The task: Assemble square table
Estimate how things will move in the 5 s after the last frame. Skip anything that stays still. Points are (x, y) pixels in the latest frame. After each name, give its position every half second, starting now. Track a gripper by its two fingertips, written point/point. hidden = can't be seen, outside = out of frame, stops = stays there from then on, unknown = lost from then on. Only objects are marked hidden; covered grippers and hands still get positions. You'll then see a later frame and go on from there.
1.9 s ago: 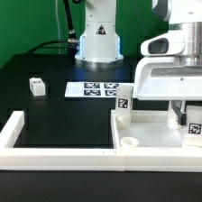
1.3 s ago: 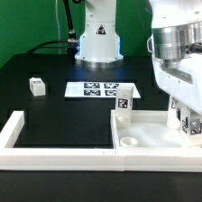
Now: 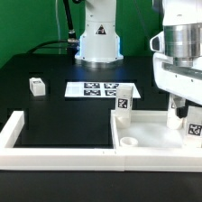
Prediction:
white square tabletop: (157, 133) (157, 133) (157, 133) (157, 129) (153, 130) stops
white table leg with tags: (194, 128) (194, 128) (193, 128) (193, 127) (187, 127) stops
white table leg with tags: (124, 105) (124, 105) (124, 105) (125, 99) (123, 102) (122, 103) stops
white table leg with tags: (176, 107) (176, 107) (176, 107) (178, 102) (175, 105) stops
gripper: (184, 118)/outside (179, 120)/outside (189, 121)/outside (196, 119)/(199, 126) (191, 118)/(188, 129) (156, 97)/(154, 108) (153, 97)/(151, 109) (106, 81)/(113, 86) (97, 81)/(115, 84) (52, 86)/(76, 85) (44, 87)/(72, 86)

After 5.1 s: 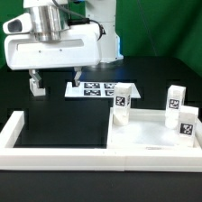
white table leg with tags: (37, 87) (37, 87) (37, 87) (37, 87) (37, 87) (37, 87) (39, 87) (41, 86) (43, 84) (56, 71) (62, 63)
gripper: (43, 88)/(71, 87) (30, 86)/(57, 84) (34, 87)/(59, 82) (35, 88)/(59, 82) (20, 88)/(45, 83) (25, 89)/(49, 84) (28, 90)/(48, 85) (33, 88)/(43, 86) (34, 88)/(43, 86) (43, 74)/(54, 71) (60, 70)/(72, 67)

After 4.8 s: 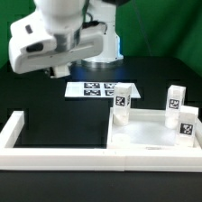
white table leg with tags: (60, 70) (66, 54) (88, 72) (107, 80) (96, 83) (143, 82) (127, 92) (121, 103) (121, 113) (125, 118) (129, 121)
white table leg with tags: (187, 127) (187, 127) (187, 127) (187, 127) (187, 127) (187, 127) (187, 127) (187, 127) (187, 127) (189, 125) (191, 123)
white table leg with tags: (175, 106) (175, 106) (175, 106) (175, 106) (175, 106) (175, 106) (175, 106) (175, 106) (175, 106) (172, 105) (170, 103)
gripper: (48, 74)/(59, 72) (57, 57)/(70, 55) (66, 69)/(80, 66) (109, 81)/(125, 79) (88, 82)/(103, 84) (146, 84)/(163, 83) (120, 92)/(137, 91) (111, 109)/(126, 108) (109, 116)/(125, 115) (119, 121)/(135, 120) (121, 124)/(137, 124)

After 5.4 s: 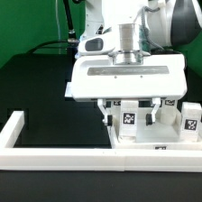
gripper: (114, 125)/(143, 125) (110, 126)/(148, 126) (122, 114)/(160, 110) (119, 117)/(155, 112) (115, 118)/(150, 113) (114, 116)/(139, 114) (121, 114)/(136, 115) (134, 116)/(141, 121) (134, 117)/(141, 124) (120, 117)/(151, 121) (114, 119)/(153, 117)

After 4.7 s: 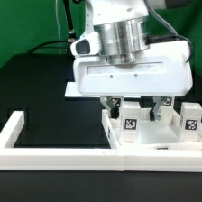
white square tabletop: (151, 130) (150, 130) (150, 130) (151, 131) (153, 131) (153, 131) (153, 131) (154, 131) (155, 132) (157, 133) (157, 133)
white table leg with tags: (190, 123) (190, 123) (191, 123) (191, 123) (192, 125) (192, 125) (192, 125) (193, 125) (194, 126) (195, 128) (195, 128)
white table leg with tags: (116, 104) (116, 105) (115, 105) (116, 105) (118, 105) (118, 105) (119, 105) (120, 105) (122, 105) (124, 105) (124, 105)
white table leg with tags: (167, 104) (167, 104) (166, 104) (167, 104) (170, 105) (170, 105) (170, 105) (171, 105) (174, 106) (177, 107) (177, 107)
gripper: (118, 118)/(152, 120) (118, 119)/(149, 118) (123, 117)/(139, 119) (130, 118)/(135, 123) (121, 118)/(144, 124) (116, 121)/(152, 122) (122, 120)/(154, 119) (122, 120)/(140, 121) (121, 118)/(131, 121) (118, 118)/(132, 122) (110, 117)/(145, 119)

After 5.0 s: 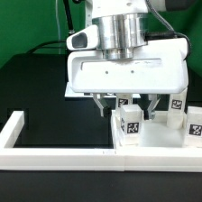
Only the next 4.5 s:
gripper: (110, 117)/(145, 119) (118, 119)/(156, 116) (123, 118)/(141, 118) (128, 115)/(136, 120) (135, 115)/(135, 121) (134, 114)/(141, 122) (127, 116)/(151, 123) (118, 118)/(146, 122) (122, 118)/(133, 122) (128, 117)/(126, 124)

